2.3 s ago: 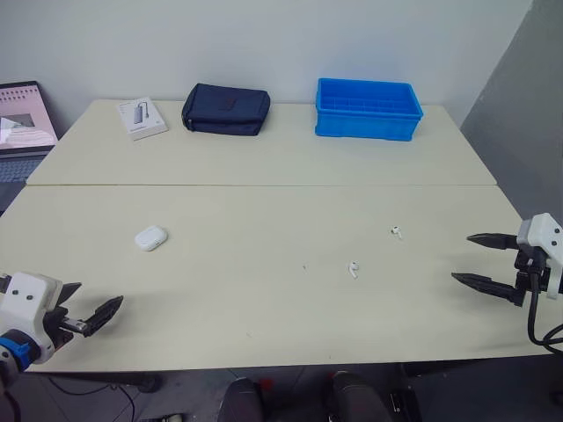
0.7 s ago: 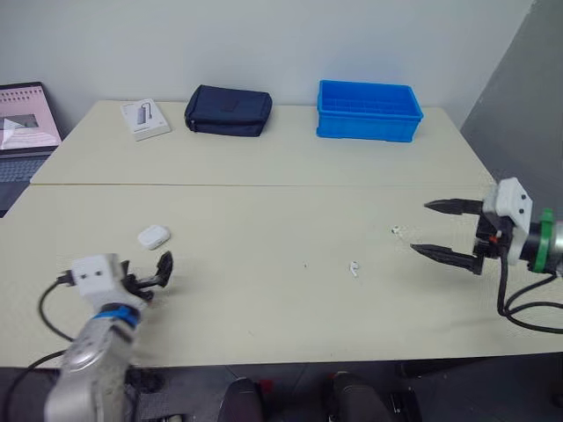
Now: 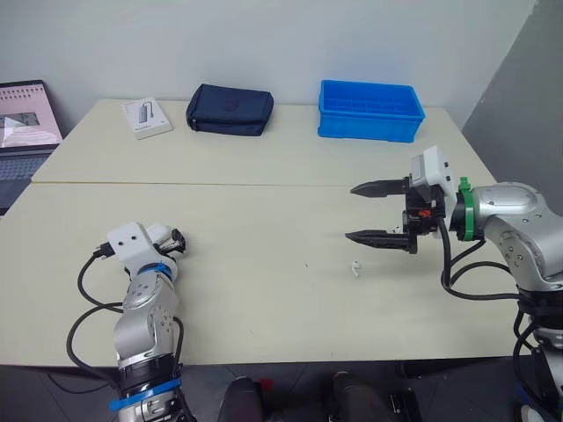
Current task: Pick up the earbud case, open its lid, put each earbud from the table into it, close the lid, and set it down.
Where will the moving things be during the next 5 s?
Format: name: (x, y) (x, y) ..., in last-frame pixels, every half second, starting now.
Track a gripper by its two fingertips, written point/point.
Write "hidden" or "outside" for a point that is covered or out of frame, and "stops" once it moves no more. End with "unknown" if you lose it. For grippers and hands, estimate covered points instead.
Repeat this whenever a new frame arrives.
white earbud case: (151, 237) (156, 235) (181, 238) (239, 250) (296, 262) (308, 261) (313, 261) (315, 261) (336, 253) (340, 259) (335, 260)
left gripper: (139, 237)/(177, 230) (143, 236)/(175, 224) (172, 237)/(196, 230) (236, 240)/(253, 253) (301, 244)/(311, 277) (313, 241)/(319, 278) (319, 240)/(324, 278) (321, 240)/(327, 279) (297, 243)/(305, 280) (310, 238)/(320, 277) (320, 240)/(330, 280)
right gripper: (350, 191)/(345, 235) (328, 188)/(325, 229) (319, 199)/(315, 236) (328, 230)/(321, 262) (338, 261)/(327, 288) (323, 264)/(315, 284) (316, 264)/(309, 279) (314, 263)/(308, 274) (336, 250)/(330, 264) (343, 252)/(339, 270) (339, 252)/(334, 271)

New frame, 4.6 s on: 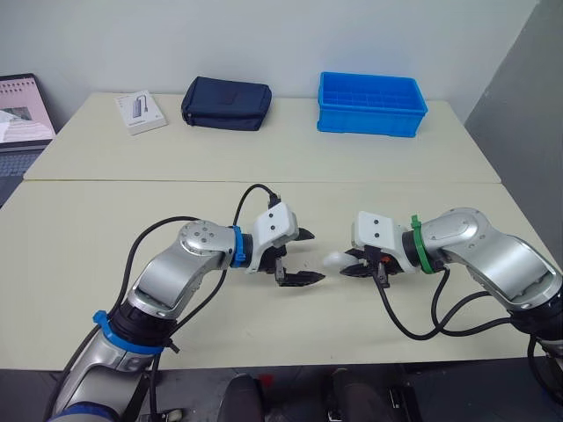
white earbud case: (340, 261) (333, 259) (331, 258) (332, 259) (329, 260) (323, 257) (321, 261) (294, 242) (266, 221) (261, 216) (259, 215)
left gripper: (315, 236)/(325, 276) (322, 240)/(331, 280) (324, 247)/(332, 273) (325, 252)/(332, 268) (322, 254)/(329, 271) (318, 253)/(325, 268) (315, 261)/(323, 277) (290, 245)/(299, 257) (265, 226)/(274, 234) (259, 222)/(270, 229) (258, 220)/(269, 227)
right gripper: (344, 253)/(340, 272) (338, 251)/(333, 270) (335, 250)/(330, 269) (336, 250)/(332, 270) (343, 239)/(344, 277) (331, 224)/(333, 272) (327, 210)/(326, 257) (372, 211)/(363, 255) (422, 218)/(406, 260) (446, 240)/(426, 279) (424, 252)/(400, 284)

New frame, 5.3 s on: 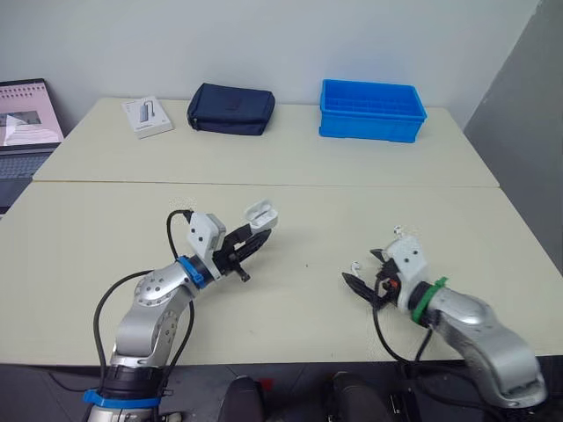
white earbud case: (262, 217) (263, 219) (264, 222) (265, 228) (267, 234) (268, 238) (269, 238) (271, 239) (271, 239) (274, 234) (285, 211)
white earbud: (354, 269) (356, 270) (367, 276) (390, 291) (414, 306) (428, 316) (427, 316) (427, 316) (425, 312) (404, 290) (308, 199)
left gripper: (260, 222)/(272, 229) (261, 224)/(272, 231) (262, 227)/(272, 235) (263, 233)/(274, 241) (265, 239)/(275, 247) (266, 243)/(277, 251) (268, 244)/(278, 252) (269, 244)/(280, 252) (270, 244)/(281, 252) (273, 239)/(284, 247) (284, 217)/(296, 225)
right gripper: (369, 251)/(342, 273) (361, 260)/(346, 273) (364, 270)/(357, 278) (382, 277)/(382, 291) (400, 285)/(406, 304) (412, 292)/(420, 314) (416, 297)/(419, 318) (421, 302)/(419, 322) (419, 302)/(418, 317) (400, 284)/(398, 295) (309, 193)/(300, 203)

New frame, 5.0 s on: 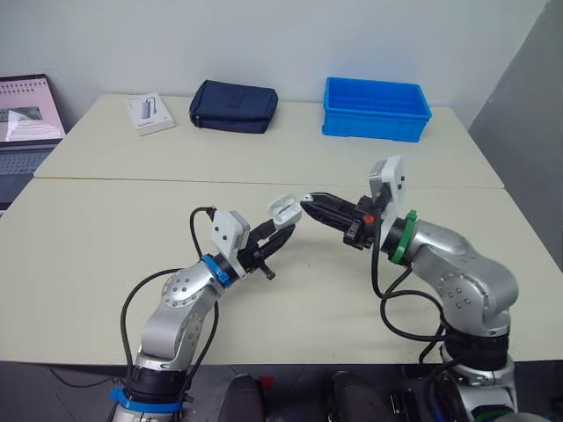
white earbud: (308, 199) (281, 202) (281, 205) (281, 208) (284, 209) (284, 210) (284, 210) (284, 212) (286, 214) (286, 216) (284, 221)
white earbud: hidden (398, 232) (398, 232) (398, 232) (398, 232) (398, 232) (398, 232) (398, 232) (398, 232) (396, 241) (410, 276)
right gripper: (309, 193)/(300, 203) (283, 197)/(274, 206) (283, 200)/(274, 208) (283, 202)/(274, 211) (298, 204)/(276, 220) (379, 210)/(351, 238) (434, 218)/(406, 246) (446, 224)/(417, 247) (418, 224)/(399, 237) (397, 233)/(388, 241) (403, 272)/(402, 281)

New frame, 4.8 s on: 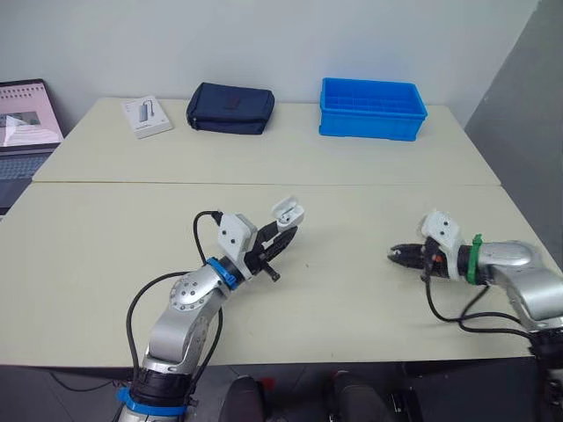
white earbud case: (289, 214) (284, 219) (284, 219) (284, 220) (286, 221) (284, 222) (289, 215) (295, 211) (296, 211) (294, 212) (315, 229)
white earbud: (286, 219) (281, 224) (281, 224) (281, 225) (282, 227) (281, 227) (286, 219) (293, 216) (294, 216) (291, 216) (310, 231)
white earbud: (394, 253) (433, 309) (431, 310) (431, 310) (431, 310) (429, 307) (344, 227) (306, 196) (303, 200) (301, 208) (323, 227)
left gripper: (287, 220)/(297, 227) (282, 225)/(294, 232) (282, 225)/(294, 232) (282, 226)/(294, 233) (284, 227)/(295, 234) (283, 228)/(294, 235) (288, 221)/(299, 228) (294, 217)/(306, 225) (296, 216)/(307, 224) (293, 218)/(304, 226) (312, 234)/(322, 246)
right gripper: (391, 248)/(387, 257) (421, 308)/(424, 318) (411, 288)/(419, 316) (419, 274)/(427, 309) (426, 290)/(427, 320) (423, 299)/(424, 314) (341, 220)/(337, 232) (305, 187)/(298, 197) (304, 192)/(297, 201) (307, 199)/(294, 217) (363, 191)/(350, 214)

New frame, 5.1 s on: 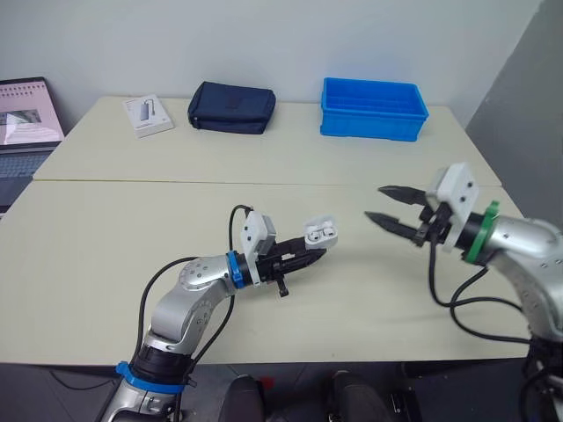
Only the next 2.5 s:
white earbud case: (320, 233) (341, 266) (340, 274) (338, 275) (328, 271) (319, 268)
white earbud: (315, 235) (333, 265) hidden hidden hidden hidden
white earbud: (329, 231) (350, 266) hidden hidden hidden hidden
left gripper: (317, 238)/(326, 251) (335, 266)/(343, 283) (334, 270)/(342, 288) (326, 271)/(334, 289) (290, 269)/(298, 295) (253, 268)/(262, 300)
right gripper: (377, 189)/(364, 213) (357, 240)/(356, 243) (347, 260)/(346, 264) (353, 265)/(351, 272) (366, 257)/(365, 275) (380, 249)/(380, 279)

